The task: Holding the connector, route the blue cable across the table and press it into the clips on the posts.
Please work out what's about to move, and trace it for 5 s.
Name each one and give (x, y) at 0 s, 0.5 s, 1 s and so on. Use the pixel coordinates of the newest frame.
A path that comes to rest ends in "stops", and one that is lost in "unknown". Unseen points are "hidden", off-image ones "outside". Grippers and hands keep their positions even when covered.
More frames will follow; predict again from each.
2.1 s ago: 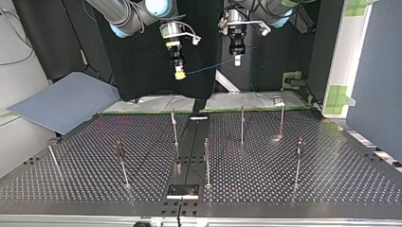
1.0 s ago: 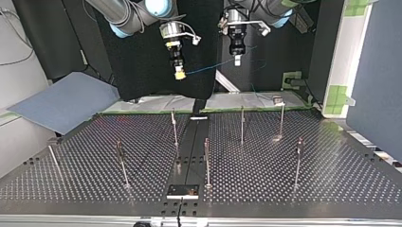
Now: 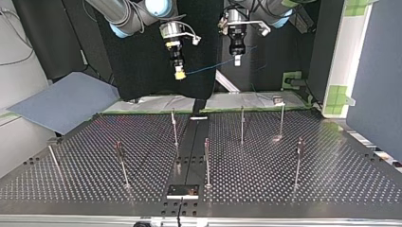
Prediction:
blue cable with connector: (239, 59) (239, 59) (240, 59) (240, 59) (240, 59) (242, 58) (244, 57) (249, 59) (257, 71) (265, 84) (273, 96)
robot's left gripper: (237, 64) (237, 64) (237, 64) (239, 65) (239, 65) (239, 65) (246, 59) (255, 63) (262, 76) (280, 88) (294, 96)
robot's right gripper: (181, 75) (181, 75) (181, 75) (181, 75) (180, 74) (181, 66) (183, 72) (187, 80) (195, 97) (205, 102) (219, 109)

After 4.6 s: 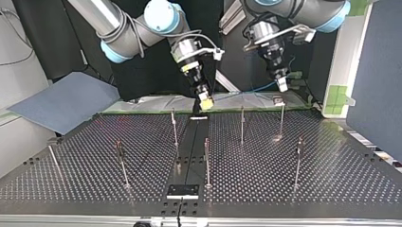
blue cable with connector: (267, 86) (275, 99) (286, 111) (295, 124) (297, 132) (298, 136) (298, 140) (298, 143) stops
robot's left gripper: (283, 90) (297, 99) (314, 113) (330, 128) (329, 138) (332, 146) (329, 153) (326, 158) (329, 164) (326, 163) (324, 154)
robot's right gripper: (207, 103) (222, 111) (232, 119) (239, 130) (247, 136) (246, 142) (247, 145) (245, 149) (240, 153) stops

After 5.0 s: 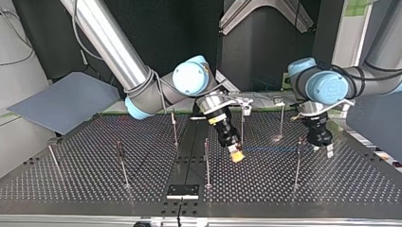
blue cable with connector: (298, 145) (297, 145) (296, 145) (296, 145) (295, 145) (295, 145) (295, 146) (295, 147) (296, 142) (298, 135) (293, 123)
robot's left gripper: (324, 154) (316, 134) (310, 124) (303, 123) (293, 142) (291, 148) (288, 159) (284, 165) (284, 163) (286, 149) (278, 128)
robot's right gripper: (238, 153) (234, 155) (230, 156) (229, 155) (229, 155) (229, 155) (230, 155) (230, 155) (230, 154) (232, 149) (229, 140)

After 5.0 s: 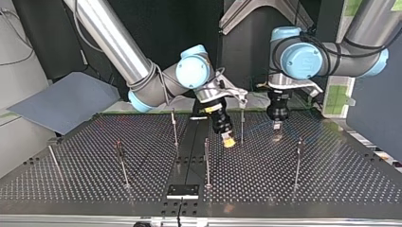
blue cable with connector: (293, 123) (292, 118) (291, 114) (289, 113) (287, 114) (286, 115) (285, 118) (284, 121) (283, 125) (283, 126) (282, 120)
robot's left gripper: (278, 128) (270, 119) (270, 112) (268, 107) (264, 106) (260, 105) (260, 112) (261, 120) (263, 131) (266, 133) (264, 124)
robot's right gripper: (229, 140) (224, 125) (224, 118) (221, 111) (220, 106) (219, 105) (212, 110) (206, 113) (200, 121) stops

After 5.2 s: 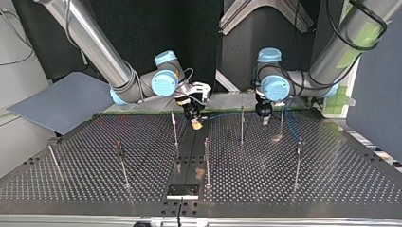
blue cable with connector: (281, 116) (278, 110) (274, 106) (272, 106) (271, 108) (270, 112) (270, 114) (270, 115) (268, 114) (265, 115) (260, 118)
robot's left gripper: (263, 120) (256, 107) (247, 99) (234, 103) (225, 113) (226, 121) (226, 121) (226, 121) (227, 123) (230, 129) (233, 135)
robot's right gripper: (198, 122) (198, 122) (197, 122) (192, 124) (192, 125) (193, 125) (193, 125) (193, 125) (192, 128) (179, 138) (166, 147)

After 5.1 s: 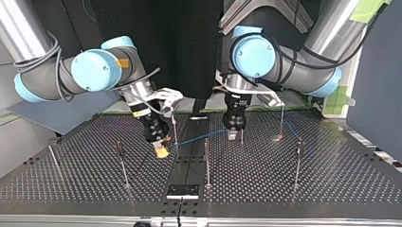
blue cable with connector: (259, 119) (256, 120) (255, 125) (252, 133) (250, 140) (249, 139) (247, 132) (244, 129) (242, 128) (240, 127) (239, 127)
robot's left gripper: (232, 138) (228, 140) (227, 147) (226, 161) (234, 170) (232, 164) (232, 151) (226, 135) (206, 137) (181, 130) (160, 125)
robot's right gripper: (165, 147) (162, 147) (161, 146) (152, 151) (143, 158) (142, 158) (144, 157) (145, 157) (136, 160) stops

